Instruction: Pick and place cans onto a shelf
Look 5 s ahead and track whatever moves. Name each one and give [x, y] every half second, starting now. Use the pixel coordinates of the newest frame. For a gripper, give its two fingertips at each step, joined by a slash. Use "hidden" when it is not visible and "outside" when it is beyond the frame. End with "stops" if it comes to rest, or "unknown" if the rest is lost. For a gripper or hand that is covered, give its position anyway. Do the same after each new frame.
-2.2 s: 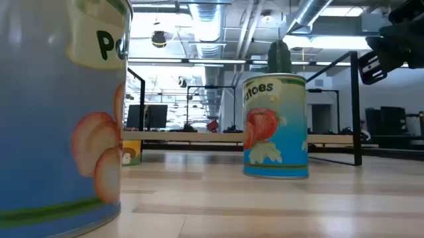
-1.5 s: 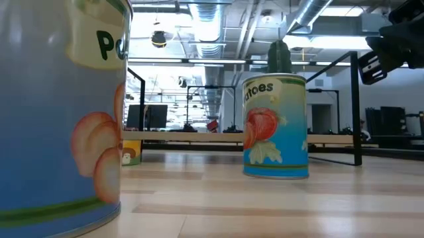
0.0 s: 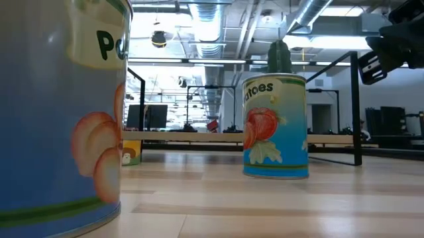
robot's left gripper: [110, 36]/[105, 27] [114, 48]/[113, 38] [102, 11]/[100, 1] [116, 21]/[120, 16] [122, 29]/[126, 26] [118, 87]/[123, 86] [111, 107]/[117, 104] [97, 113]/[107, 108] [106, 120]/[115, 118] [109, 136]/[109, 136] [67, 121]/[67, 121]
robot's right gripper: [381, 33]/[365, 44] [378, 7]/[363, 19] outside outside outside outside outside outside stops

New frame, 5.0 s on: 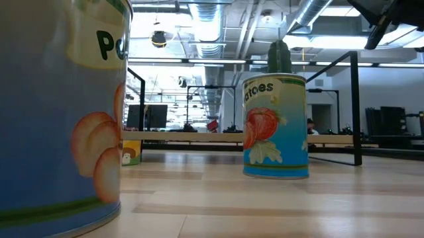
robot's left gripper: [67, 121]/[67, 121] [82, 71]/[82, 71] [60, 69]/[60, 69] [71, 102]/[71, 102] [77, 112]/[78, 109] [77, 123]/[80, 119] [81, 129]/[83, 127] [88, 119]/[88, 119] [80, 75]/[80, 75] [155, 28]/[155, 28] [220, 38]/[220, 38]
robot's right gripper: outside outside outside/[343, 5] stops

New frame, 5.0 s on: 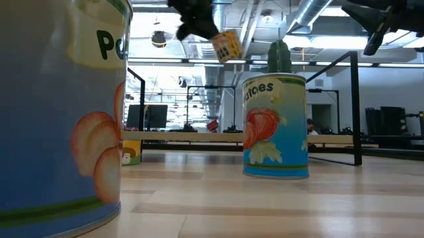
yellow patterned can: [227, 46] [250, 63] hidden hidden hidden hidden hidden hidden hidden hidden hidden
robot's left gripper: [220, 38]/[220, 38] [245, 62]/[245, 62] [253, 89]/[253, 89] [255, 98]/[255, 98] [258, 93]/[261, 91] [224, 25]/[224, 20] [169, 10]/[168, 7] outside [135, 18]/[136, 18] [134, 24]/[135, 24] [114, 2]/[115, 1]
robot's right gripper: outside/[341, 8] outside/[341, 10] outside/[340, 11] [345, 0]/[340, 11] outside/[341, 10] outside outside outside outside outside outside

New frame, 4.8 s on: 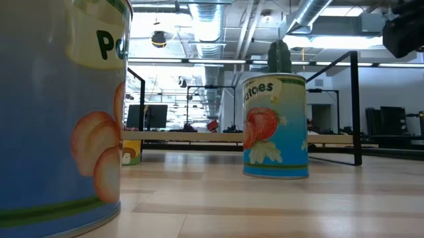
carrots can: hidden hidden hidden [195, 44] [198, 73] [203, 98] [211, 106] [210, 106] [211, 106] [211, 106] [199, 106]
robot's left gripper: [122, 10]/[124, 9] outside outside outside outside outside [117, 2]/[119, 1] [116, 3]/[119, 2] [112, 5]/[114, 4] stops
robot's right gripper: outside outside outside [205, 34]/[205, 34] [202, 73]/[202, 73] [218, 80]/[218, 80] [219, 81]/[221, 83] [224, 81]/[227, 83] [240, 83]/[240, 84] [247, 84]/[247, 84] [244, 106]/[244, 106]

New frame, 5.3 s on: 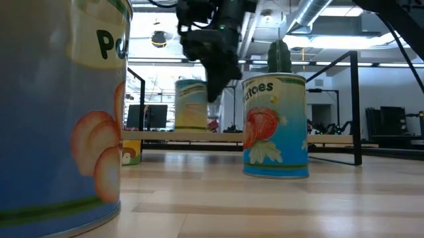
carrots can: [191, 106] [159, 106] stops
tomatoes can: [275, 126] [275, 126] [275, 126] [275, 126] [275, 126] [275, 126] [275, 126] [275, 126] [272, 125] [267, 123] [220, 98]
robot's right gripper: [210, 102]/[211, 102] [177, 85]/[178, 87] [170, 83]/[170, 84] [167, 83]/[167, 84] [172, 89]/[173, 90] [195, 80]/[196, 82] [245, 62]/[245, 65] [265, 80]/[267, 89] [286, 100]/[287, 108] [266, 105]/[266, 105] [221, 42]/[221, 42]

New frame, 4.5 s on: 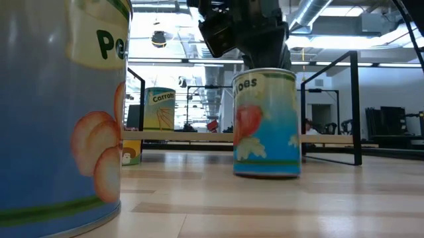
tomatoes can: [266, 123] [216, 96] [183, 82] [180, 96] [189, 102] [188, 102] [187, 103] [171, 103] [147, 102] [144, 102] [144, 102]
robot's right gripper: [266, 103]/[266, 103] [218, 41]/[218, 41] [197, 59]/[197, 59] [199, 79]/[199, 79] [197, 78]/[201, 81] [204, 74]/[209, 78] [227, 91]/[230, 94] [192, 89]/[196, 93] [168, 80]/[172, 84] [178, 63]/[182, 67] [257, 40]/[258, 45]

